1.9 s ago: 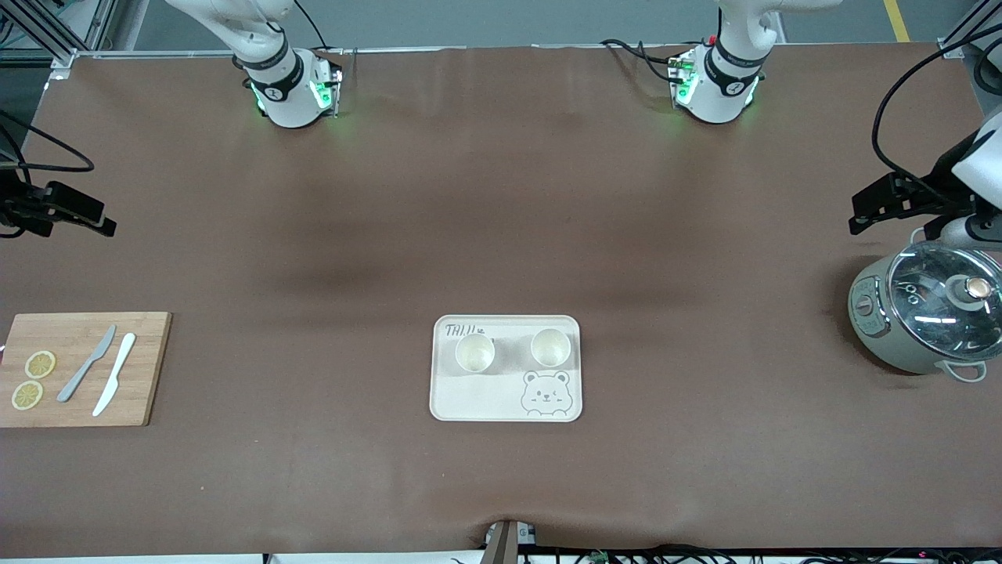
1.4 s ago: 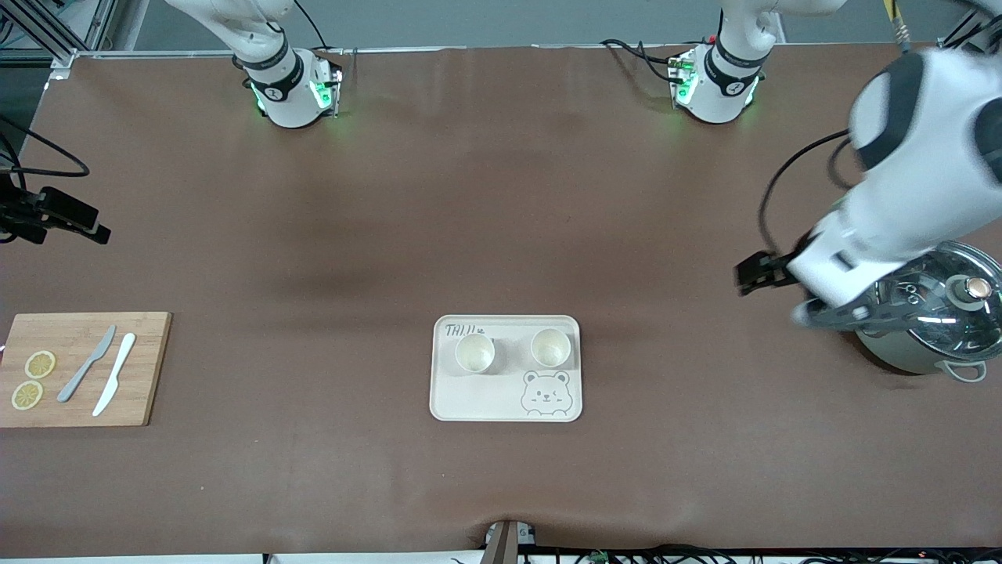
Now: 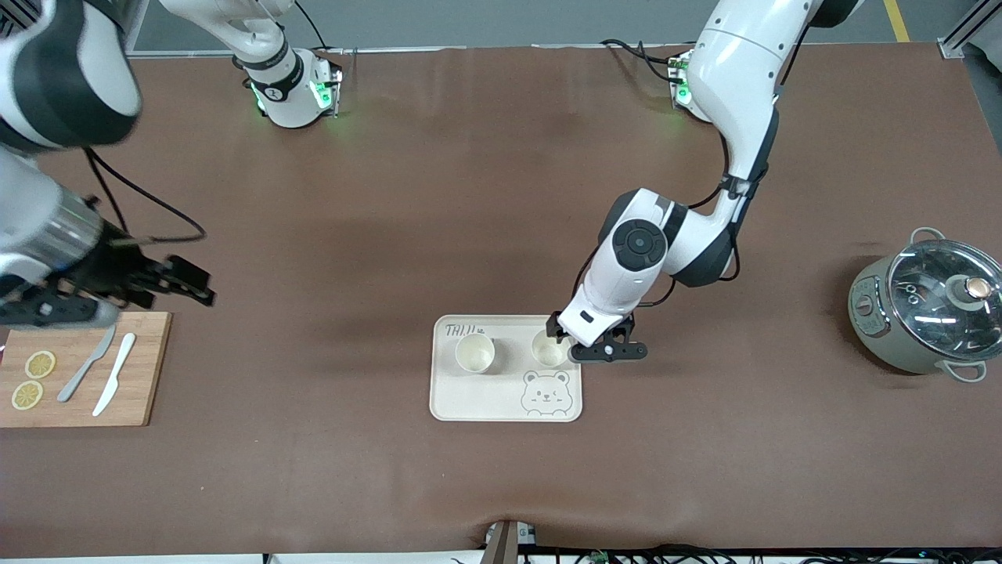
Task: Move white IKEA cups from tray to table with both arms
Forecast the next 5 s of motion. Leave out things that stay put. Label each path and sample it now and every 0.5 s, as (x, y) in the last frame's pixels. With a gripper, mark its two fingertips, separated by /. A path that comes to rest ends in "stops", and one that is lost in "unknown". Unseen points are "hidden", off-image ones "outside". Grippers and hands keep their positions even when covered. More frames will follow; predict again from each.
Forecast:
white cup: (549, 348) (549, 348) (551, 347) (555, 345) (568, 340) (603, 326) (657, 305) (703, 276) (732, 259) (724, 271) (720, 276)
robot's left gripper: (559, 338)/(603, 337) (554, 341)/(597, 340) (555, 342)/(595, 341) (566, 346)/(579, 345) (574, 349)/(576, 349) (618, 326)/(621, 326) (685, 306)/(688, 306) (739, 268)/(742, 268) (746, 267)/(748, 267) (739, 277)/(741, 277) (733, 281)/(735, 281)
robot's right gripper: (162, 306)/(217, 304) (250, 320)/(302, 321) (324, 324)/(373, 328) (380, 325)/(426, 330) (406, 335)/(450, 341) (418, 340)/(461, 346) (425, 343)/(467, 348) (433, 345)/(474, 350) (438, 347)/(479, 352) (440, 348)/(480, 352) (448, 351)/(474, 353)

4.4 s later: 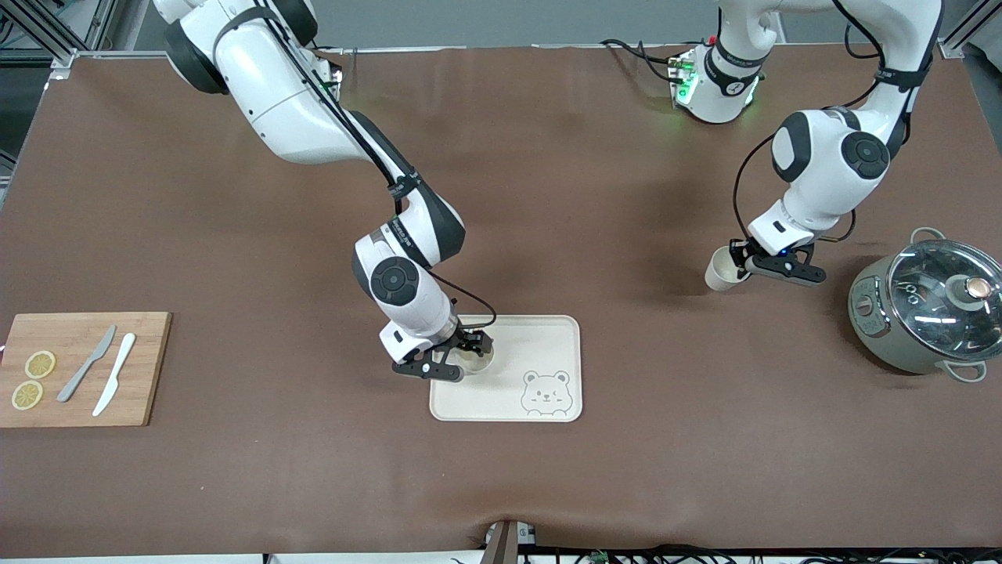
white cup: (474, 352) (474, 352) (474, 352) (472, 351) (446, 350) (361, 343) (276, 336) (216, 333) (224, 340) (231, 346) (239, 348)
robot's left gripper: (740, 275)/(742, 276) (734, 281)/(736, 281) (727, 280)/(740, 283) (719, 276)/(758, 288) (737, 256)/(778, 270) (783, 272)/(830, 280) (823, 264)/(878, 265) (813, 259)/(875, 262) (801, 241)/(867, 248) (785, 228)/(850, 237) (781, 226)/(843, 236)
robot's right gripper: (440, 348)/(480, 352) (447, 351)/(474, 353) (458, 352)/(465, 353) (460, 353)/(462, 353) (455, 352)/(457, 352) (382, 339)/(384, 339) (271, 330)/(273, 330) (188, 336)/(190, 336) (206, 348)/(208, 348) (216, 352)/(218, 351) (225, 353)/(227, 353)

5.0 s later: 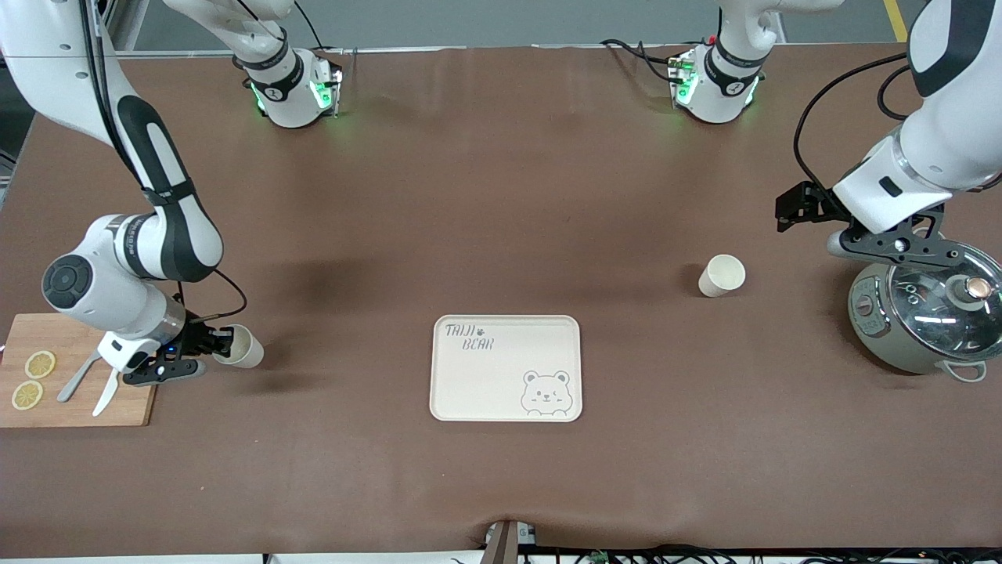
robot's left gripper: (781, 227)/(844, 236) (783, 231)/(846, 240) (783, 233)/(845, 242) (782, 236)/(844, 246) (781, 241)/(843, 251) (788, 250)/(851, 259) (790, 258)/(853, 266) (788, 261)/(851, 269) stops
robot's right gripper: (225, 353)/(227, 353) (229, 355)/(230, 354) (236, 355)/(238, 355) (238, 357)/(241, 356) (222, 359)/(253, 353) (214, 361)/(255, 353) (190, 362)/(234, 352) (139, 346)/(189, 335) (6, 282)/(72, 274) (3, 266)/(66, 267) outside/(61, 267)

